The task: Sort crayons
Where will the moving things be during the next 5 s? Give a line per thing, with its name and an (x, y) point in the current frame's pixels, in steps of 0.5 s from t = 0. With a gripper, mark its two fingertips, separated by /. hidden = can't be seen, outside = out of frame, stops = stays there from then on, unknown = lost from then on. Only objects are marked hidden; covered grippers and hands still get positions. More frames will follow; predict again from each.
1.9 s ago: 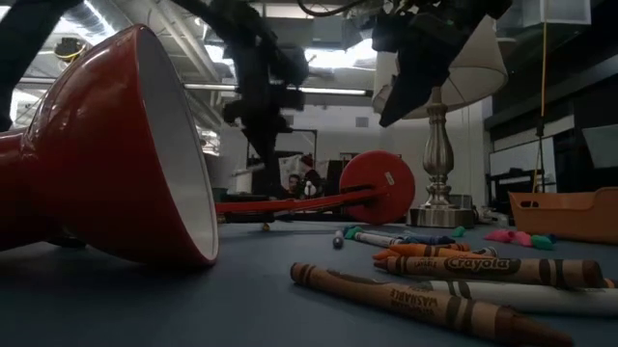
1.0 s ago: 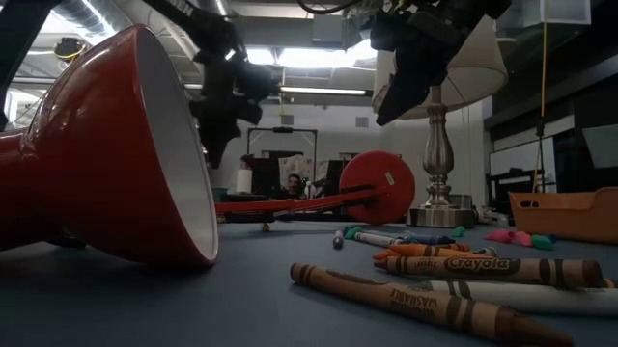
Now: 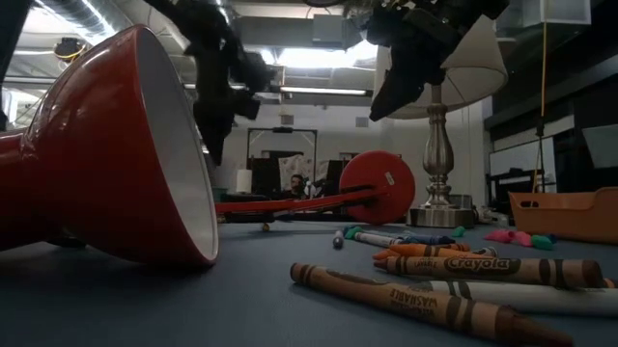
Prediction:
robot's left gripper: (218, 163)/(218, 162) (199, 161)/(199, 160) (189, 198)/(191, 196) (177, 222)/(178, 222) (177, 229)/(179, 229) (182, 228)/(183, 228) (229, 182)/(229, 182) (184, 175)/(183, 175) (157, 163)/(157, 163) (127, 189)/(127, 189) (143, 194)/(143, 195)
robot's right gripper: (373, 112)/(372, 119) (373, 113)/(372, 120) (373, 112)/(372, 119) (373, 112)/(372, 119) (372, 112)/(371, 119) (372, 112)/(371, 119) (372, 112)/(373, 120) (371, 111)/(374, 121) (371, 111)/(374, 121) (371, 110)/(374, 120) (400, 76)/(393, 95)

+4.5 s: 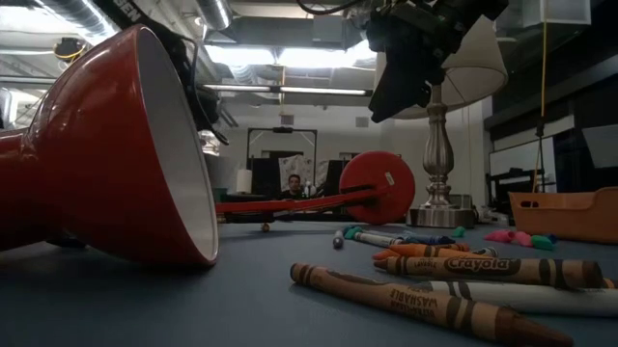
dark brown crayon: (491, 269) (491, 269) (491, 269) (491, 269) (491, 269) (490, 269) (486, 271) (488, 272) (498, 275) stops
red-orange crayon: (502, 264) (502, 264) (502, 264) (502, 264) (502, 264) (502, 264) (500, 265) (501, 265) (491, 245) (413, 155) (316, 90)
gray crayon: (463, 257) (463, 257) (463, 257) (463, 257) (463, 257) (463, 257) (461, 257) (458, 257) (446, 257) stops
robot's left gripper: (127, 189)/(127, 189) (143, 194)/(143, 195) (144, 194)/(144, 195) (144, 194)/(144, 195) (144, 194)/(144, 195) (144, 194)/(144, 195) (145, 194)/(146, 195) (169, 176)/(170, 177) (207, 158)/(207, 156) (237, 120)/(230, 110) (269, 63)/(257, 50)
robot's right gripper: (371, 110)/(374, 120) (400, 76)/(393, 95) (444, 86)/(424, 107) (446, 138)/(424, 162) (504, 131)/(479, 165) (542, 267)/(508, 274) (530, 296)/(501, 294) (515, 301)/(508, 299) (515, 287)/(510, 287) (412, 158)/(412, 159) (313, 89)/(314, 92)

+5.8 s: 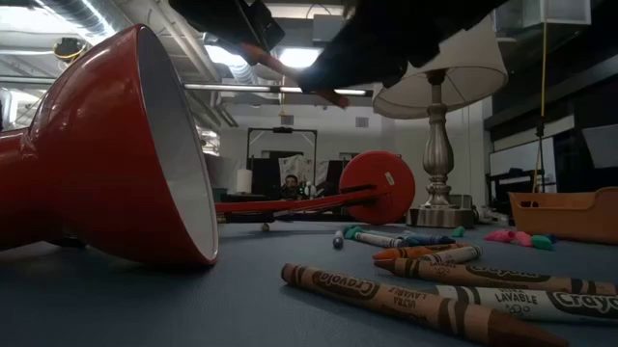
red-orange crayon: (295, 75) (292, 71) (290, 67) (293, 61) (289, 59) hidden hidden hidden hidden hidden hidden
robot's left gripper: (267, 60)/(254, 49) (273, 51)/(261, 38) (276, 56)/(265, 45) (265, 60)/(259, 55) (262, 59)/(261, 58) (178, 65)/(177, 63) outside outside outside outside outside
robot's right gripper: (304, 85)/(305, 88) (298, 84)/(299, 86) (283, 61)/(285, 64) (278, 51)/(280, 54) (277, 47)/(280, 54) (285, 41)/(287, 69) (320, 60)/(309, 92) (339, 92)/(325, 116) (392, 194)/(371, 194) (449, 248)/(412, 240) (455, 249)/(413, 241)

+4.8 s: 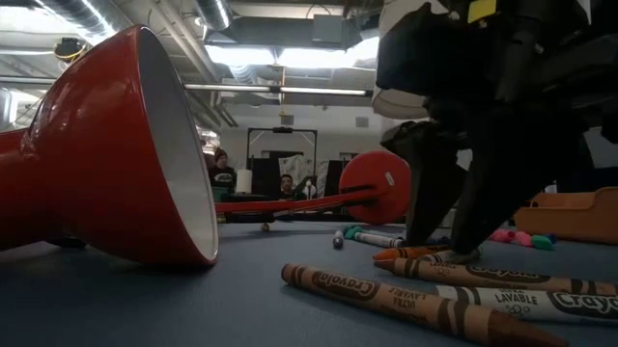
gray crayon: (446, 257) (446, 257) (446, 257) (450, 259) (457, 260) (377, 181) (291, 74) (269, 29) (269, 22) (259, 31) (241, 43)
robot's left gripper: outside outside outside outside (20, 50)/outside (110, 43)/(88, 26) (201, 13)/outside (233, 20)/(224, 5) (233, 11)/(228, 3) (231, 8)/(230, 7) (200, 88)/(200, 88)
robot's right gripper: (457, 252)/(416, 243) (477, 249)/(423, 243) (496, 255)/(435, 246) (493, 285)/(448, 273) (463, 278)/(458, 276) (385, 195)/(382, 194) (281, 63)/(281, 63) (243, 6)/(244, 7) (246, 10)/(247, 11) (245, 7)/(248, 12) (276, 48)/(278, 52)

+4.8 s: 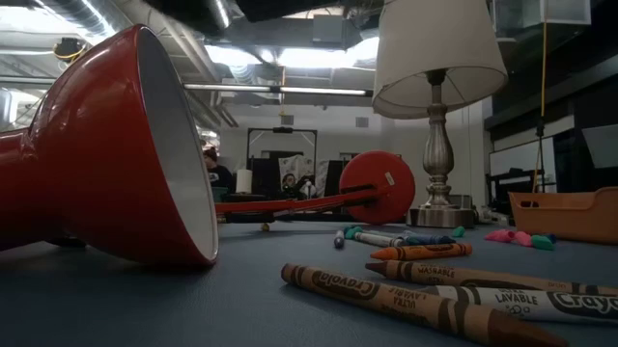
dark brown crayon: (497, 281) (497, 281) (497, 281) (497, 281) (497, 281) (497, 281) (497, 281) (498, 274) (499, 239) (501, 203) (507, 172)
gray crayon: (241, 43) hidden hidden (214, 112) (214, 112) (214, 112) (214, 112) (214, 112) hidden hidden hidden
robot's left gripper: (222, 42)/(221, 41) (189, 118)/(189, 119) (191, 142)/(191, 143) (189, 155)/(190, 156) (193, 155)/(195, 157) (193, 154)/(195, 157) (193, 154)/(196, 157) (200, 153)/(203, 156) (202, 153)/(205, 155) (207, 152)/(210, 154) (208, 152)/(211, 154)
robot's right gripper: (245, 9)/(252, 18) (319, 84)/(315, 90) (346, 79)/(332, 93) (373, 59)/(354, 88) (423, 18)/(397, 60) (422, 127)/(411, 148) (423, 215)/(415, 215) (431, 281)/(424, 268) (438, 272)/(438, 271) (455, 263)/(454, 262) (493, 144)/(493, 144)

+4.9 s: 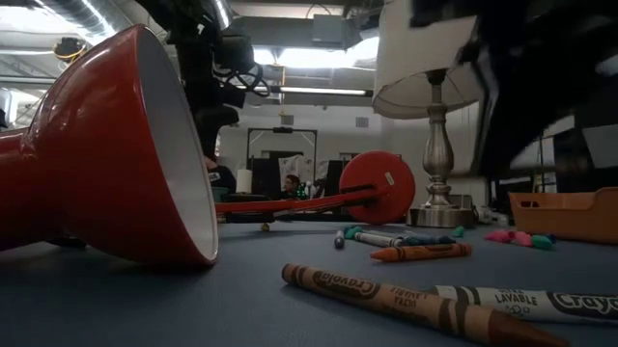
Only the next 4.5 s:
dark brown crayon: (502, 174) (527, 164) (546, 156) hidden hidden hidden hidden hidden hidden hidden
robot's left gripper: (208, 152)/(211, 154) (208, 152)/(211, 154) (208, 152)/(211, 154) (208, 152)/(212, 154) (208, 152)/(212, 154) (209, 152)/(212, 154) (229, 152)/(231, 152) (188, 151)/(184, 149) (118, 191)/(110, 191) (93, 214)/(83, 215)
robot's right gripper: (484, 172)/(483, 172) (498, 110)/(497, 109) (546, 171)/(546, 171) (560, 193)/(561, 186) (560, 194)/(561, 184) (569, 194)/(568, 183) (556, 183)/(557, 173) (555, 183)/(556, 174) (546, 183)/(548, 173) (536, 185)/(539, 176)

